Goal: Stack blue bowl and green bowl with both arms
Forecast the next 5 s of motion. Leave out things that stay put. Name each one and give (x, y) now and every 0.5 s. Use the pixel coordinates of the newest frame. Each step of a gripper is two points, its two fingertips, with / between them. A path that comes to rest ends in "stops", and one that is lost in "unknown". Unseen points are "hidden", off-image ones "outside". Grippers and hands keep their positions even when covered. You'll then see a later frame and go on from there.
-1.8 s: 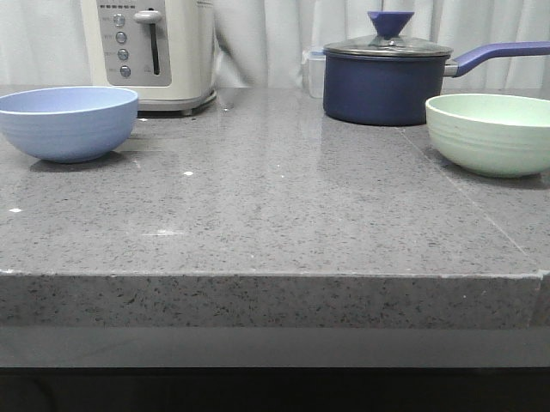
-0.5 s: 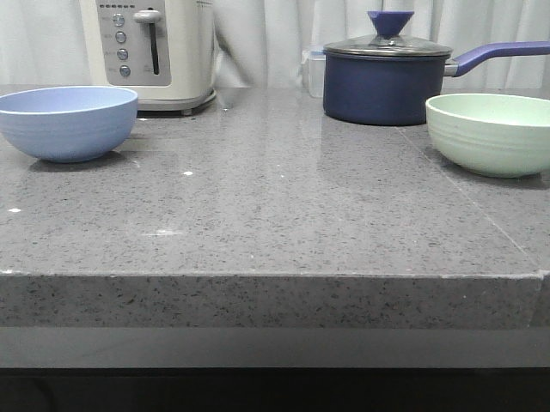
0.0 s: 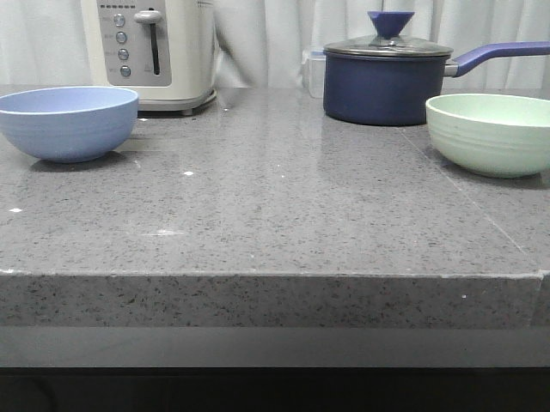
green bowl: (498, 134) (498, 134) (498, 134) (498, 134) (498, 134) (498, 134) (496, 131) (424, 104) (345, 93) (306, 118) (284, 132)
robot's right gripper: outside outside outside outside outside outside outside (530, 78)/(534, 79) (347, 80)/(350, 81) (329, 99)/(333, 100) (321, 85)/(349, 91)

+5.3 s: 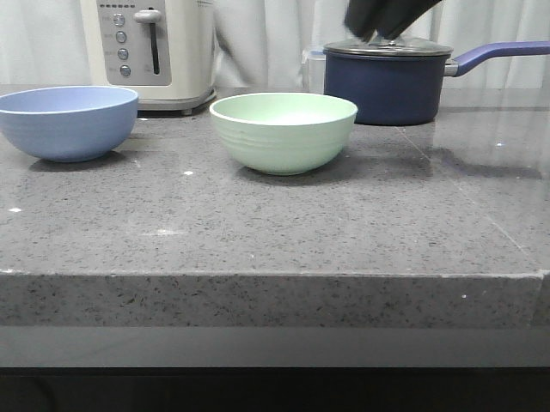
blue bowl: (66, 123) (66, 123) (66, 123) (66, 123) (66, 123) (66, 123) (66, 123) (66, 123) (66, 123) (65, 121) (125, 55)
robot's left gripper: outside outside outside outside outside outside outside outside outside/(27, 97) (3, 103)/(8, 102) (41, 30)/(44, 29)
robot's right gripper: (356, 10)/(387, 17) (435, 85)/(437, 85) (385, 118)/(385, 118) (381, 110)/(381, 110) (378, 121)/(378, 121) stops

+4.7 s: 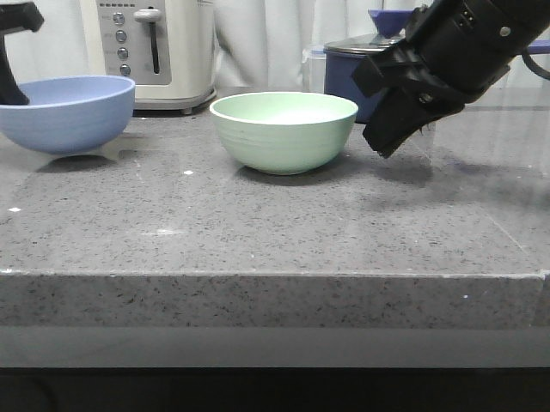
blue bowl: (63, 113) (162, 20) (257, 57) (289, 80) (284, 95) (283, 101) stops
robot's left gripper: (3, 97)/(6, 96) outside (238, 32)/(240, 32) (231, 57)/(233, 57) (229, 58)/(233, 57) (218, 55)/(250, 49) outside outside outside outside outside
robot's right gripper: (378, 121)/(378, 121) (378, 121)/(378, 121) (378, 121)/(378, 121) (378, 121)/(378, 121) (378, 121)/(378, 121) (378, 121)/(378, 121) (378, 121)/(378, 121) (378, 121)/(378, 121) (412, 71)/(412, 71) outside outside

